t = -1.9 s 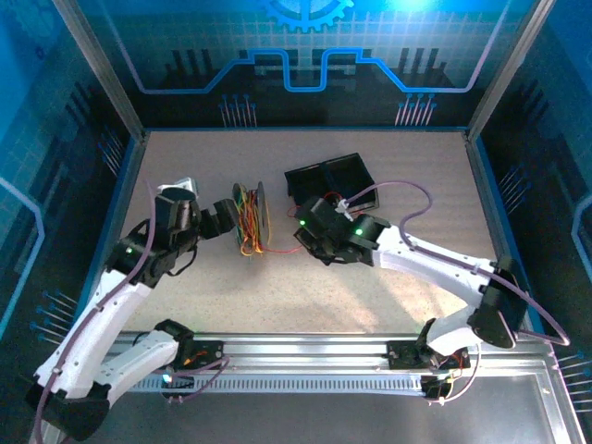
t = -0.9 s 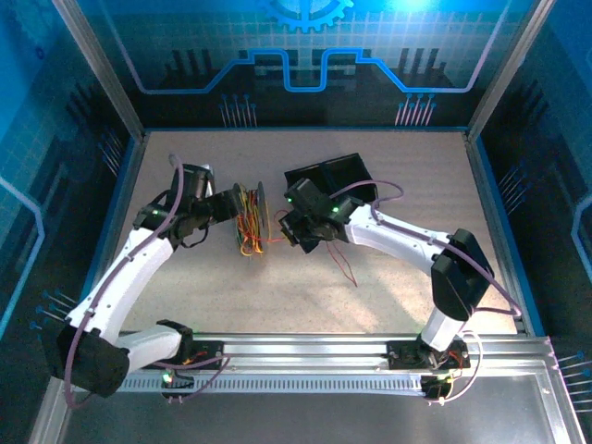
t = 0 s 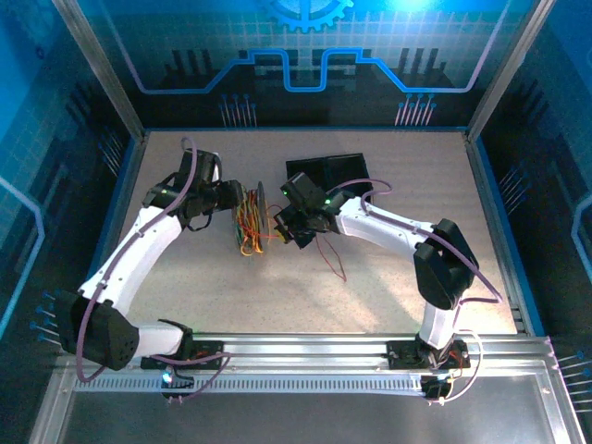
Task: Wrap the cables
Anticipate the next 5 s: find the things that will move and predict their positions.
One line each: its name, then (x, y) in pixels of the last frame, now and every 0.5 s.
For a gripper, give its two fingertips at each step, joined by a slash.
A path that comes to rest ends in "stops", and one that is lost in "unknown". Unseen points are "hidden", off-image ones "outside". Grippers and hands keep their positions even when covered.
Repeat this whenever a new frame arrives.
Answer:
gray spool with colored wires: (250, 218) (250, 218) (250, 218) (250, 218) (250, 217) (249, 216) (247, 215) (245, 209) (247, 205) (256, 203) (263, 200)
red cable: (302, 236) (302, 236) (302, 236) (302, 236) (302, 236) (302, 237) (304, 235) (308, 233) (316, 225) (321, 228) (321, 232)
robot's left gripper: (220, 197)/(236, 193) (222, 199)/(236, 197) (223, 200)/(236, 198) (225, 201)/(237, 199) (231, 203)/(239, 202) (235, 202)/(236, 202) (228, 203)/(229, 202) (220, 194)/(221, 194) (223, 195)/(224, 194) (227, 193)/(229, 193) (236, 187)/(237, 188)
robot's right gripper: (280, 235)/(280, 235) (279, 235)/(280, 235) (279, 235)/(280, 236) (279, 235)/(279, 236) (279, 237)/(280, 237) (280, 236)/(280, 237) (268, 218)/(287, 236) (295, 207)/(316, 215) (317, 209)/(338, 206) (327, 207)/(342, 206) (318, 215)/(328, 215)

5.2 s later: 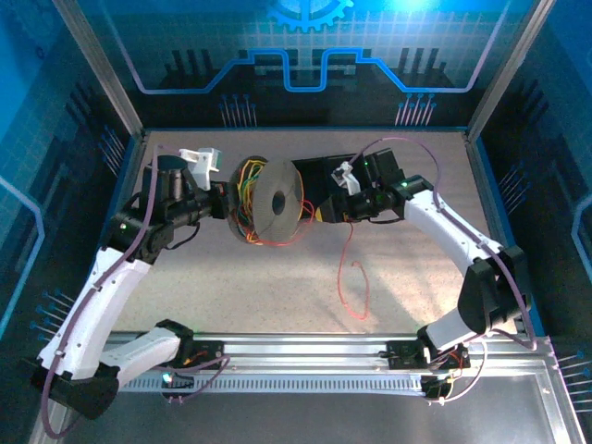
gray spool with colored wires: (265, 200) (265, 201) (265, 200) (257, 193) (250, 183) (257, 199) (273, 234) (277, 242) (278, 233) (282, 233) (285, 233)
red cable: (320, 233) (320, 236) (319, 239) (326, 237) (333, 235) (343, 228) (353, 225) (353, 224) (347, 238) (341, 256) (334, 258)
robot's left gripper: (238, 188)/(239, 188) (238, 188)/(239, 188) (238, 187)/(239, 187) (237, 187)/(239, 187) (221, 174)/(222, 174) (226, 184)/(227, 184) (237, 208)/(238, 208) (252, 226)/(253, 227) (257, 214)/(258, 214) (262, 220)/(265, 220) (259, 206)/(278, 207)
robot's right gripper: (317, 217)/(326, 217) (318, 224)/(328, 224) (320, 229)/(329, 229) (326, 236)/(327, 235) (342, 242)/(343, 242) (352, 236)/(353, 236) (375, 200)/(376, 201) (378, 176)/(379, 176) (362, 210)/(363, 210) (359, 229)/(360, 230) (360, 237)/(360, 238)

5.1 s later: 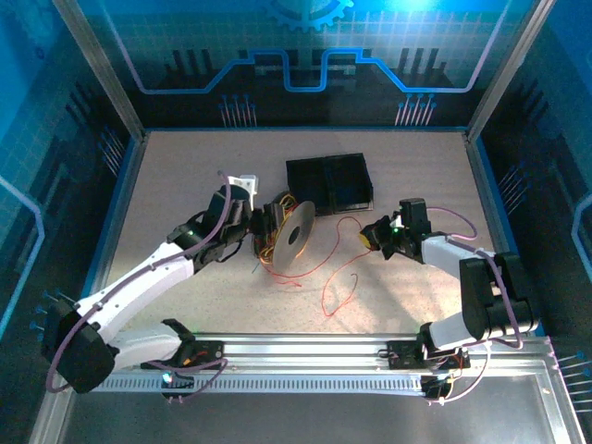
gray spool with colored wires: (285, 232) (285, 232) (285, 232) (285, 232) (283, 231) (276, 224) (277, 225) (293, 237) (305, 245) (299, 235) (284, 219)
red cable: (333, 258) (333, 258) (333, 258) (333, 258) (333, 257) (335, 253) (342, 244) (356, 229) (366, 216) (355, 214) (336, 233)
robot's left gripper: (255, 208)/(278, 209) (236, 226)/(266, 225) (247, 238)/(263, 238) (249, 237)/(263, 238) (256, 239)/(260, 240) (253, 239)/(254, 239) (251, 234)/(252, 234) (258, 245)/(259, 246) (284, 261)/(285, 261) (290, 250)/(291, 251) (265, 226)/(266, 226)
robot's right gripper: (359, 235)/(360, 236) (359, 234)/(360, 235) (359, 235)/(359, 236) (358, 236)/(358, 237) (358, 236)/(358, 237) (358, 230)/(359, 231) (370, 210)/(371, 211) (379, 201)/(381, 202) (377, 170)/(378, 171) (324, 155)/(326, 155) (292, 206)/(293, 206)

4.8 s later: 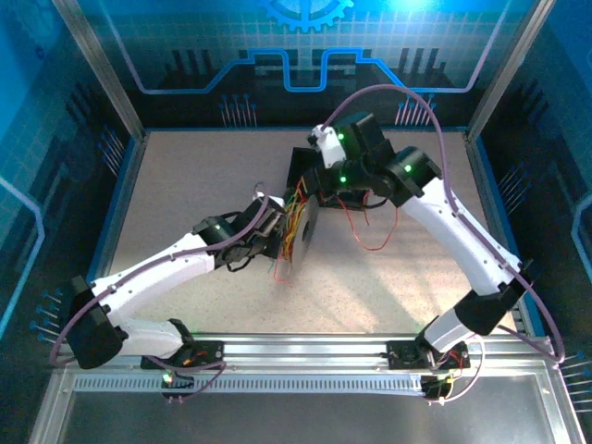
gray spool with colored wires: (296, 228) (265, 204) (253, 199) (246, 170) (253, 180) (250, 182) (251, 188) (248, 184) (246, 180) (263, 194) (279, 207)
red cable: (348, 213) (318, 264) (308, 279) (316, 222) (316, 236) (316, 250) (317, 265) (316, 262) (315, 258) (334, 237) (352, 216)
robot's left gripper: (273, 236)/(274, 236) (248, 215)/(249, 215) (237, 209)/(238, 209) (232, 188)/(233, 187) (238, 196)/(239, 196) (235, 198)/(236, 198) (232, 205)/(233, 205) (229, 200)/(230, 200) (229, 200)/(230, 200) (215, 186)/(216, 186) (232, 189)/(232, 189)
robot's right gripper: (305, 182)/(307, 181) (275, 244)/(277, 243) (271, 246)/(273, 245) (267, 246)/(289, 234) (270, 214)/(296, 205) (251, 233)/(278, 214) (268, 231)/(292, 207) (351, 240)/(375, 234) (348, 253)/(353, 253) (366, 251)/(366, 251) (375, 218)/(376, 218)

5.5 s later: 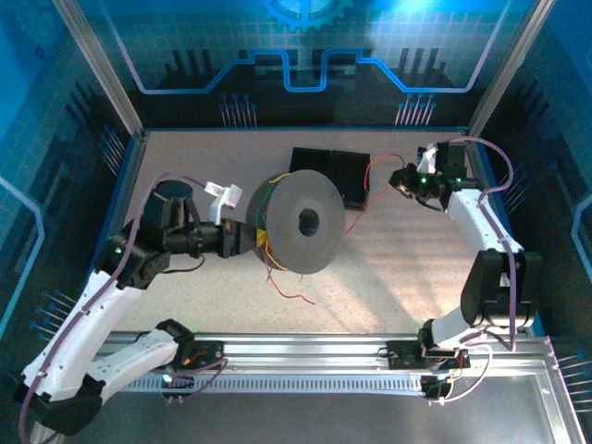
gray spool with colored wires: (296, 221) (293, 216) (289, 211) (284, 206) (272, 198) (260, 190) (268, 190) (275, 191) (279, 190) (279, 189) (268, 180)
red cable: (370, 195) (347, 196) (324, 198) (305, 192) (301, 156) (298, 120) (313, 142) (328, 163) (338, 172) (329, 180) (292, 205)
robot's left gripper: (265, 236)/(265, 236) (293, 250)/(294, 250) (286, 230)/(286, 230) (263, 218)/(264, 218) (254, 221)/(255, 220) (243, 203)/(244, 203) (237, 199)/(238, 200) (250, 204)/(251, 205) (253, 204)/(254, 205) (254, 205)/(255, 205) (252, 190)/(253, 190)
robot's right gripper: (390, 181)/(390, 182) (376, 137)/(376, 137) (299, 148)/(299, 148) (262, 204)/(262, 204) (259, 232)/(263, 227) (279, 253)/(297, 228) (333, 218)/(351, 204) (360, 182)/(365, 186) (355, 174)/(355, 178) (349, 175)/(349, 175) (281, 220)/(281, 220)

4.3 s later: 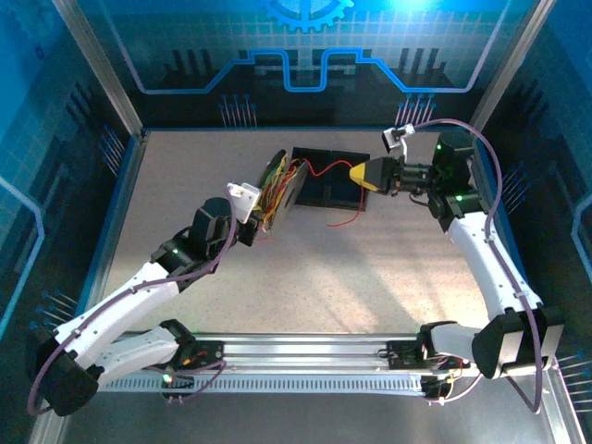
gray spool with colored wires: (280, 191) (277, 188) (256, 167) (247, 181) (251, 177) (254, 172) (256, 170) (256, 171) (258, 172) (267, 179) (279, 191)
red cable: (338, 173) (317, 191) (254, 227) (268, 221) (273, 210) (277, 212) (280, 221) (284, 228) (285, 232) (292, 227) (305, 216)
robot's left gripper: (254, 205)/(255, 205) (253, 200)/(254, 201) (236, 182)/(238, 182) (229, 196)/(230, 196) (234, 193)/(235, 192) (234, 184)/(234, 184) (237, 191)/(238, 190) (235, 192)/(236, 192) (239, 194)/(240, 194) (240, 194)/(241, 194) (252, 207)/(253, 207)
robot's right gripper: (352, 173)/(351, 175) (317, 191)/(317, 192) (254, 250)/(255, 250) (280, 233)/(280, 233) (283, 215)/(283, 215) (290, 225)/(298, 219) (287, 222)/(306, 212) (324, 213)/(340, 221) (314, 226)/(324, 235) (306, 232)/(309, 235) (325, 217)/(325, 218)

